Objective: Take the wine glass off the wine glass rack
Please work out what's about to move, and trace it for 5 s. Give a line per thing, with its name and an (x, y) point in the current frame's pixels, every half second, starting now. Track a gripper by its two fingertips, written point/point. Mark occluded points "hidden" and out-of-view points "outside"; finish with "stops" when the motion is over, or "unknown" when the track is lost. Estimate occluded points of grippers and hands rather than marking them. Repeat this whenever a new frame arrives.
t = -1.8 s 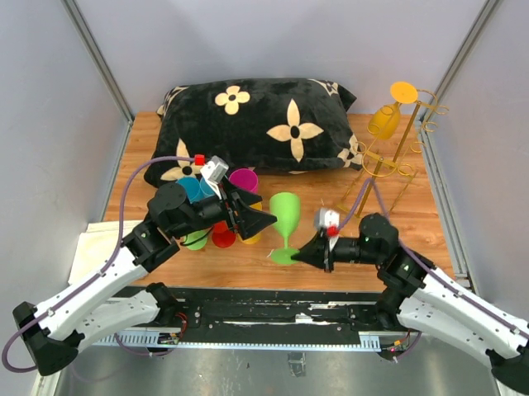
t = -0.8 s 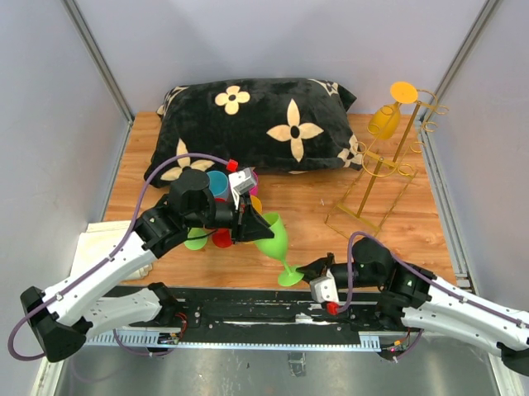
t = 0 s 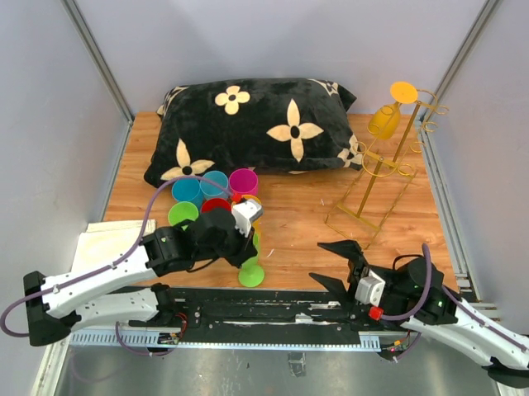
green plastic wine glass: (247, 257) (235, 247) stops
robot's left gripper: (256, 250)/(256, 250) (247, 243)/(247, 243) (235, 237)/(253, 247) (228, 225)/(255, 238) (235, 219)/(263, 233) (231, 219)/(258, 233) (229, 219)/(256, 233) (227, 220)/(256, 233) stops
robot's right gripper: (310, 272)/(316, 244) (317, 231)/(336, 203) (325, 180)/(358, 160) (368, 118)/(410, 108) (401, 92)/(426, 97) (406, 82)/(423, 89) (409, 88)/(425, 95) (407, 90)/(418, 96) (404, 90)/(414, 95) (404, 92)/(408, 94) (404, 94)/(405, 94)

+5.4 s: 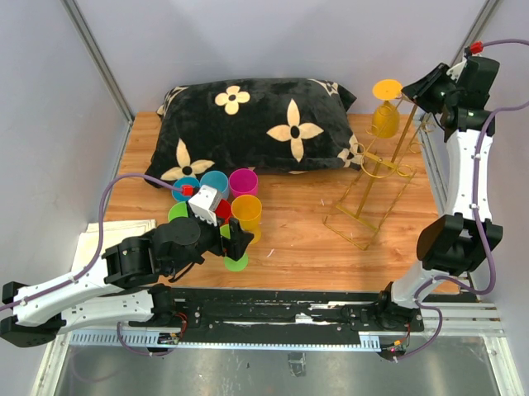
yellow plastic wine glass: (386, 111) (362, 142) (365, 145) hidden hidden hidden (365, 145) (366, 145) (366, 146) (367, 144) (365, 129)
robot's left gripper: (224, 220)/(252, 233) (224, 220)/(252, 233) (221, 218)/(249, 229) (207, 216)/(234, 224) (196, 217)/(222, 223) stops
robot's right gripper: (404, 90)/(408, 93) (397, 90)/(403, 96) (377, 74)/(389, 75) (296, 118)/(311, 113) (315, 147)/(332, 143) (334, 143)/(353, 139) (345, 130)/(370, 125) (348, 128)/(371, 123) (349, 132)/(371, 130) (355, 129)/(358, 129) (351, 124)/(352, 124)

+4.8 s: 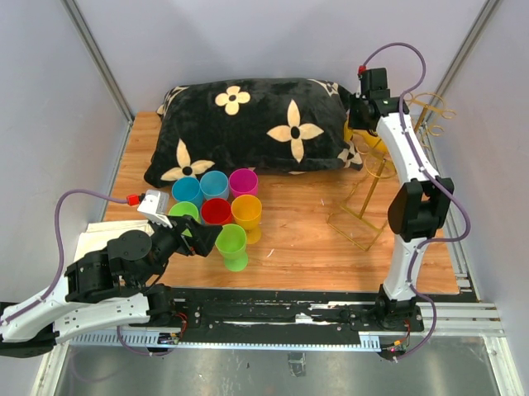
yellow plastic wine glass: (369, 139) (361, 119) (340, 99) (290, 148) (282, 195) (283, 209) (282, 217) (283, 233) (283, 248) (285, 253) (286, 238)
robot's left gripper: (194, 218)/(221, 224) (194, 218)/(221, 224) (198, 217)/(225, 223) (203, 210)/(227, 216) (244, 210)/(265, 224) (283, 230)/(287, 235) (287, 241)/(287, 242) (284, 269)/(284, 269) (270, 286)/(270, 287) (269, 285)/(268, 287) (268, 261)/(267, 299)
robot's right gripper: (352, 127)/(353, 127) (349, 107)/(350, 107) (336, 91)/(337, 91) (284, 146)/(285, 145) (287, 210)/(287, 209) (295, 226)/(295, 225) (300, 236)/(308, 218) (311, 223)/(328, 204) (287, 226)/(297, 208) (286, 239)/(287, 236) (288, 237)/(288, 237)

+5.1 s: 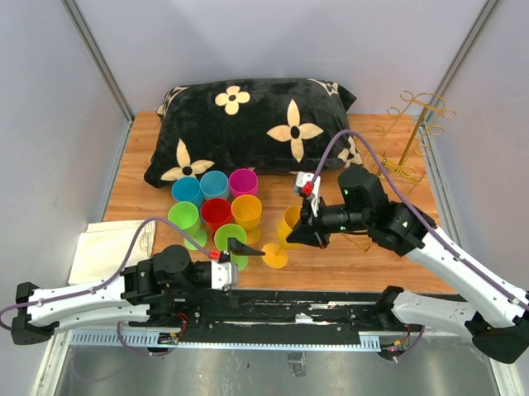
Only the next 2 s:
yellow plastic wine glass: (286, 234) (278, 239) (271, 243) stops
robot's left gripper: (265, 254)/(267, 293) (225, 208)/(250, 228) (203, 209)/(233, 215) (196, 203)/(227, 205) (152, 161)/(185, 155)
robot's right gripper: (287, 239)/(287, 238) (274, 249)/(274, 248) (265, 256)/(266, 252) (260, 247)/(268, 220) (336, 157)/(376, 140)

